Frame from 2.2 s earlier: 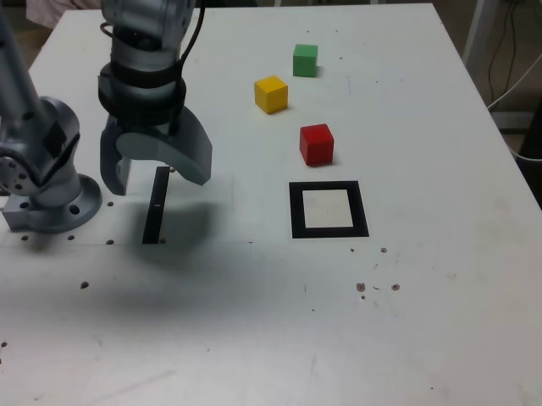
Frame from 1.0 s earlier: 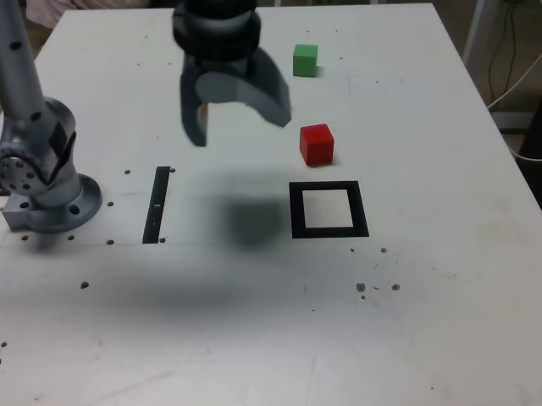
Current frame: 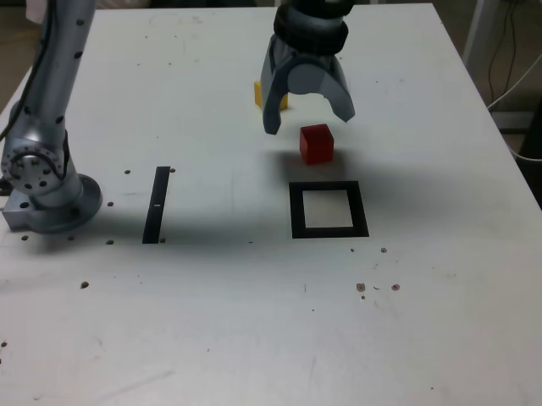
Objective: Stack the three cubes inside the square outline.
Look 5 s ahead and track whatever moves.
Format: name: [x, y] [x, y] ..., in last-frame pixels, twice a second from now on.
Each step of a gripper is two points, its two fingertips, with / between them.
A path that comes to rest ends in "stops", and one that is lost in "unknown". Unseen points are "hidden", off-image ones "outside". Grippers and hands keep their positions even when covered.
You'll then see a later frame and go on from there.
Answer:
red cube: [317, 145] [317, 145] [311, 144] [306, 143] [317, 142] [329, 155] [327, 190] [328, 200] stops
gripper: [336, 136]/[275, 125] [337, 156]/[284, 147] [323, 161]/[284, 156] [315, 156]/[289, 153] [316, 151]/[304, 150] [331, 163]/[317, 162] [324, 197]/[311, 195] [328, 211]/[310, 209] [379, 218]/[306, 208] [376, 193]/[303, 186] [307, 93]/[241, 93]

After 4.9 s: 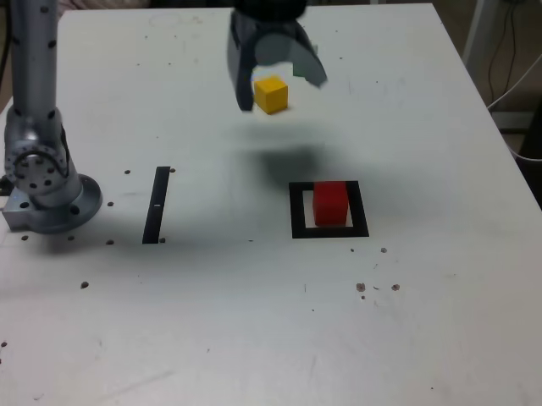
yellow cube: [271, 94] [271, 94] [271, 94] [271, 95] [270, 96] [278, 99] [312, 115] [321, 158] [327, 173] [329, 176] [333, 182]
gripper: [315, 102]/[248, 101] [292, 71]/[237, 74] [287, 93]/[242, 95] [285, 100]/[250, 102] [277, 106]/[252, 107] [276, 101]/[260, 101] [319, 130]/[297, 128] [328, 172]/[304, 169] [332, 186]/[309, 183] [340, 190]/[312, 186] [361, 199]/[315, 193]

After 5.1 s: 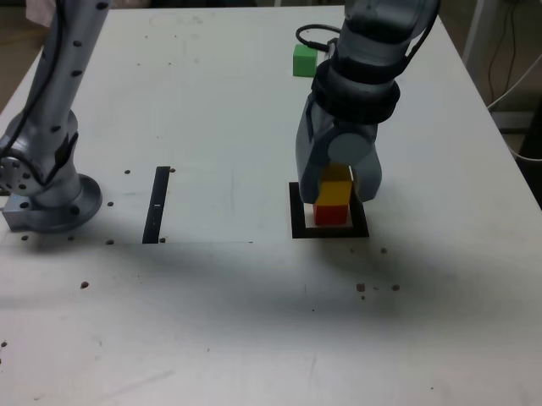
green cube: [305, 61] [305, 61] [305, 61] [305, 61] [305, 61] [305, 61] [305, 61] [305, 61] [302, 61] [315, 44] [332, 29]
gripper: [371, 199]/[314, 192] [384, 196]/[310, 186] [383, 139]/[308, 134] [353, 66]/[289, 59] [343, 44]/[286, 31] [333, 61]/[281, 48] [319, 72]/[285, 63] [309, 68]/[293, 64] [301, 67]/[293, 66] [304, 57]/[297, 56] [343, 31]/[334, 30]

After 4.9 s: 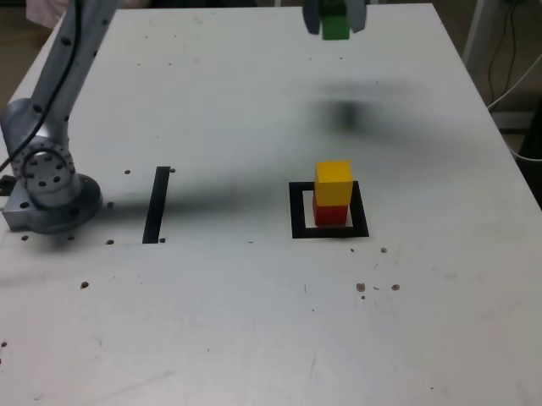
green cube: [335, 21] [323, 59] [315, 97] [321, 120] [329, 139] [334, 150] [335, 155] stops
gripper: [336, 28]/[329, 27] [327, 65]/[318, 65] [313, 113]/[302, 112] [316, 147]/[306, 146] [326, 155]/[315, 154] [334, 163]/[318, 161] [375, 174]/[317, 165] [391, 177]/[312, 163] [395, 169]/[314, 157] [368, 141]/[284, 131] [258, 131]/[176, 119]

